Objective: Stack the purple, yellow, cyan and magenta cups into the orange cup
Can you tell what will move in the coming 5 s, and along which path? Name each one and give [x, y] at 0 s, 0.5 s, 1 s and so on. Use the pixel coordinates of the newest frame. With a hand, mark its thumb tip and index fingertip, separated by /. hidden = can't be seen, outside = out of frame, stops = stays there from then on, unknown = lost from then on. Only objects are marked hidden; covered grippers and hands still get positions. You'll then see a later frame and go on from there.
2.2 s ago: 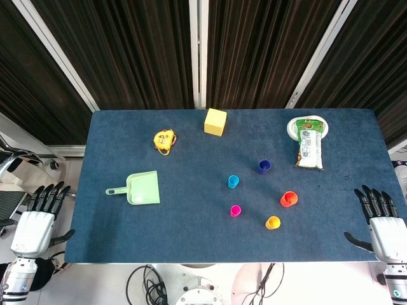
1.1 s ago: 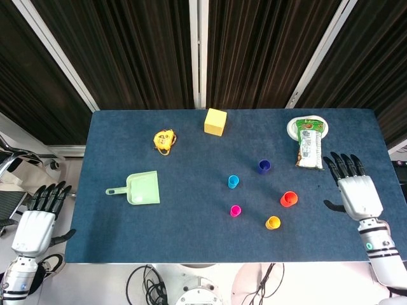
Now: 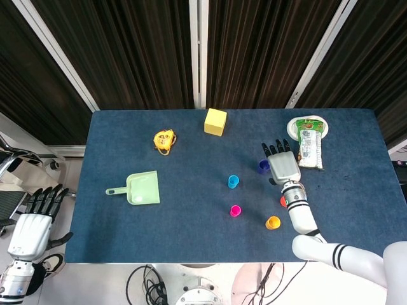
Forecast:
purple cup: [264, 166] [264, 166] [264, 166] [264, 166] [279, 173] [292, 184] [295, 194] [292, 197] [289, 199] hidden [289, 199]
right robot hand: [270, 180]/[263, 144] [263, 175]/[258, 149] [263, 174]/[259, 154] [262, 173]/[260, 156] [278, 180]/[276, 162] [292, 191]/[290, 173] [295, 201]/[292, 183] [294, 203]/[290, 184] [289, 213]/[281, 191] [283, 228]/[271, 206] [279, 232]/[268, 212]

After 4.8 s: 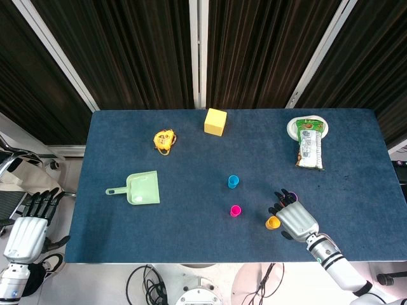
yellow cup: [273, 223] [273, 223] [274, 218] [290, 200] [293, 197] [290, 198] hidden [290, 198] stops
cyan cup: [233, 182] [233, 182] [233, 182] [233, 182] [233, 182] [233, 182] [233, 182] [233, 182] [235, 181] [239, 177] [267, 180]
right robot hand: [282, 233]/[270, 211] [275, 231]/[266, 213] [276, 225]/[270, 208] [291, 208]/[288, 190] [295, 204]/[291, 186] [289, 204]/[282, 180] [259, 195]/[251, 171] [240, 192]/[234, 170] [234, 189]/[228, 170] [239, 184]/[235, 167] [266, 187]/[264, 170]

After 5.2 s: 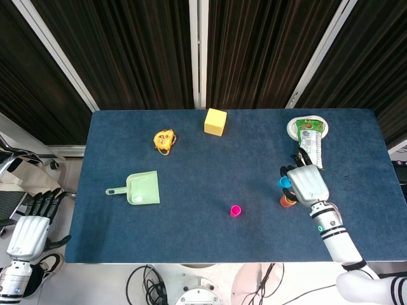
cyan cup: [284, 182] [291, 191] [292, 196] stops
magenta cup: [235, 211] [235, 211] [235, 211] [235, 211] [235, 211] [235, 211] [235, 211] [236, 210] [250, 200] [280, 192] [292, 194]
left robot hand: [70, 237]/[66, 192] [70, 237]/[65, 193] [69, 238]/[64, 194] [68, 238]/[63, 194] [68, 238]/[63, 193] [67, 237]/[62, 193] [65, 238]/[59, 194] [64, 238]/[57, 194] [65, 238]/[58, 194] [69, 237]/[63, 193] [69, 237]/[64, 193]
right robot hand: [284, 189]/[282, 172] [291, 197]/[289, 180] [291, 202]/[288, 185] [277, 210]/[270, 191] [260, 220]/[250, 200] [242, 220]/[231, 201] [235, 217]/[228, 201] [235, 216]/[228, 201] [248, 205]/[244, 190] [278, 198]/[276, 182] [290, 200]/[289, 184]

